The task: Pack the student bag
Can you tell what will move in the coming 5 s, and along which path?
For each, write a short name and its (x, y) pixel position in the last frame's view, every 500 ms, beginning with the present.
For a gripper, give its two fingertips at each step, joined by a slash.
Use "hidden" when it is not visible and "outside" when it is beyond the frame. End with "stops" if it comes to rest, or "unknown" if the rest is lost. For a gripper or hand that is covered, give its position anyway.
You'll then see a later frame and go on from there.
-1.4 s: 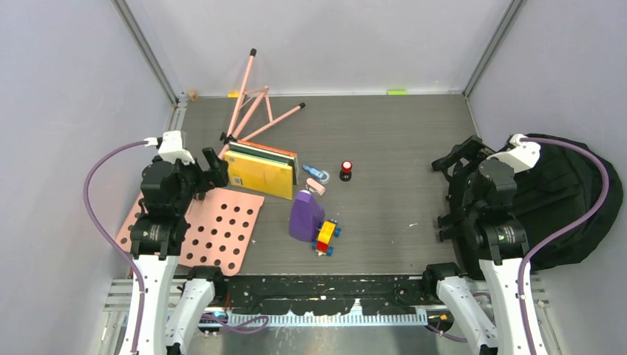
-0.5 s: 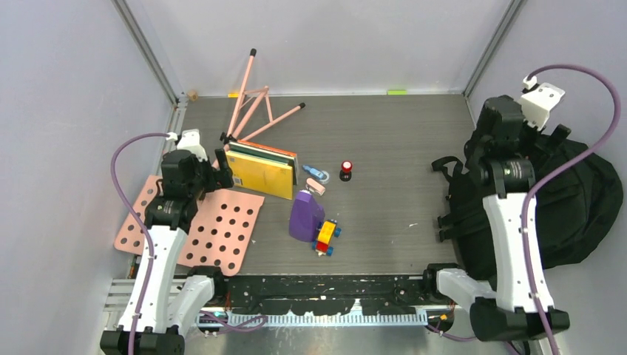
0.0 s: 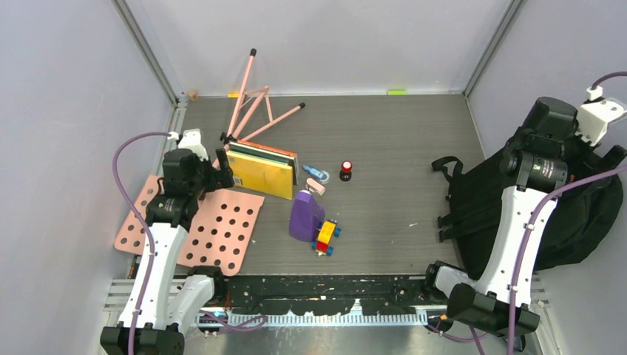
black backpack: (534, 204) (515, 196) (497, 188) (477, 179) (456, 168) (436, 157) (424, 155) (419, 161) (415, 167) (409, 169) (433, 167)
robot's left gripper: (201, 175)/(231, 171) (205, 176)/(235, 172) (211, 175)/(241, 173) (244, 156)/(272, 165) (327, 161)/(350, 181) (384, 165)/(408, 187) (417, 157)/(441, 179) (424, 173)/(426, 174) (391, 167)/(392, 168) (382, 160)/(383, 162) (376, 142)/(390, 162)
robot's right gripper: (573, 155)/(608, 183) (543, 156)/(577, 183) (537, 161)/(538, 162) (484, 136)/(486, 138) (433, 115)/(435, 116) (430, 112)/(432, 113) (438, 112)/(440, 113) (434, 109)/(461, 120) (464, 106)/(502, 124) (452, 124)/(469, 135) (475, 122)/(476, 123)

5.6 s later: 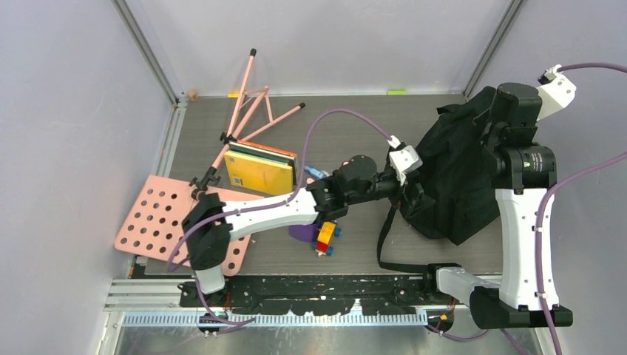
black backpack: (456, 169) (449, 161) (432, 147) (412, 138) (405, 129) (400, 125) stops
robot's left gripper: (419, 173)/(434, 200) (427, 172)/(428, 173) (402, 128)/(403, 129) (377, 117)/(378, 118) (362, 109)/(363, 109) (357, 107)/(358, 107) stops
robot's right gripper: (493, 113)/(494, 114) (489, 112)/(490, 112) (460, 122)/(461, 123) (431, 113)/(456, 128) (451, 119)/(477, 138) (446, 145)/(461, 160) (445, 158)/(453, 167) (440, 154)/(445, 159) (448, 157)/(448, 157) (455, 140)/(455, 140) (453, 121)/(453, 121)

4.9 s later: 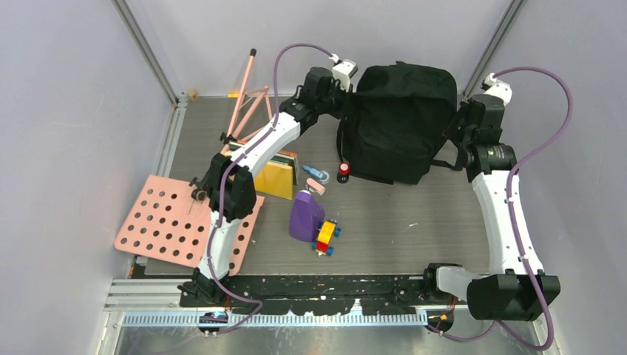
robot's left gripper: (356, 108)/(357, 109) (356, 109)/(357, 110) (358, 111)/(359, 111) (357, 113)/(358, 113) (344, 113)/(356, 119) (325, 113)/(345, 123) (365, 142)/(384, 155) (394, 135)/(411, 142) (412, 121)/(427, 127) (412, 116)/(424, 121) (413, 118)/(422, 121)
robot's right gripper: (452, 124)/(452, 124) (450, 110)/(450, 110) (420, 99)/(420, 99) (396, 101)/(396, 101) (392, 103)/(405, 103) (397, 117)/(426, 118) (437, 116)/(469, 128) (433, 129)/(462, 142) (435, 127)/(459, 138) stops

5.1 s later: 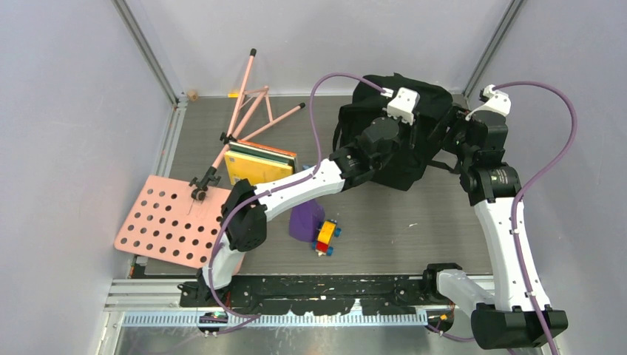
robot's left gripper: (413, 118)/(421, 121) (415, 123)/(416, 123) (407, 117)/(407, 117) (384, 113)/(385, 114) (349, 112)/(349, 112) (335, 122)/(336, 122) (343, 130)/(343, 130) (343, 128)/(344, 128) (342, 127)/(342, 127) (340, 124)/(341, 124) (338, 138)/(338, 139)
robot's right gripper: (434, 125)/(457, 134) (435, 124)/(449, 128) (448, 126)/(449, 126) (451, 127)/(452, 127) (452, 127)/(453, 127) (450, 126)/(451, 126) (415, 118)/(444, 116) (376, 123)/(404, 112) (381, 113)/(410, 101) (397, 97)/(398, 97) (400, 95)/(400, 95)

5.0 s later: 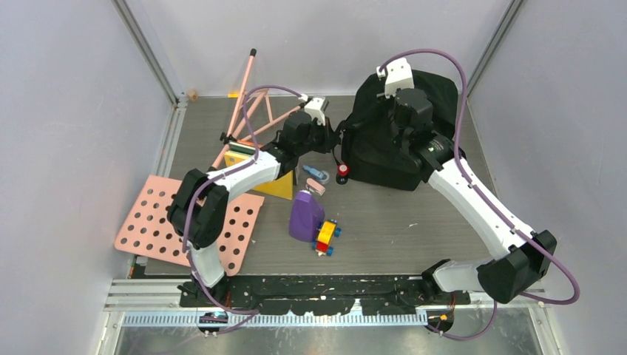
robot's left gripper: (338, 139)/(339, 139) (326, 147)/(340, 152) (343, 125)/(359, 139) (367, 128)/(381, 146) (366, 120)/(383, 139) (373, 130)/(374, 131) (357, 164)/(357, 165) (346, 167)/(357, 184) (332, 168)/(350, 190) (282, 155)/(309, 164) (228, 165)/(252, 155)
robot's right gripper: (400, 95)/(400, 95) (398, 94)/(405, 92) (401, 101)/(434, 99) (404, 112)/(439, 109) (402, 118)/(436, 115) (398, 120)/(431, 117) (397, 113)/(430, 111) (393, 112)/(426, 109) (388, 136)/(422, 131) (392, 132)/(427, 128) (321, 130)/(346, 120)

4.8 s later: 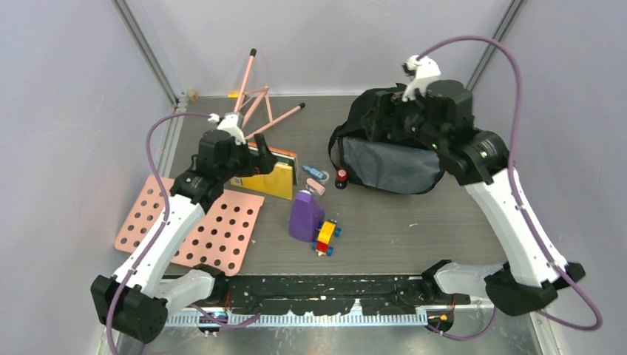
yellow book: (260, 175) (260, 175) (260, 175) (260, 175) (259, 176) (258, 178) (251, 172) (260, 136) (294, 97) (297, 104) (292, 108)
dark book with gold illustration: (263, 167) (263, 167) (263, 167) (263, 167) (263, 167) (262, 167) (261, 170) (259, 173) (257, 177) stops
light teal book: (261, 171) (261, 171) (261, 171) (261, 171) (260, 171) (259, 173) (257, 177) (253, 181) (250, 187) (247, 193) (247, 193)
robot's left gripper: (249, 160)/(276, 158) (227, 169)/(246, 156) (223, 168)/(240, 151) (221, 171)/(239, 154) (221, 171)/(239, 153) (220, 172)/(239, 155) (193, 162)/(216, 144) (181, 125)/(210, 110) (236, 90)/(255, 84) (241, 72)/(251, 73) (263, 86)/(263, 87)
robot's right gripper: (361, 121)/(392, 114) (286, 146)/(305, 137) (278, 166)/(293, 157) (279, 177)/(292, 169) (277, 177)/(285, 170) (273, 185)/(279, 179) (267, 183)/(269, 180) (266, 135)/(270, 133) (318, 98)/(322, 97) (328, 96)/(332, 95) (323, 93)/(325, 93)

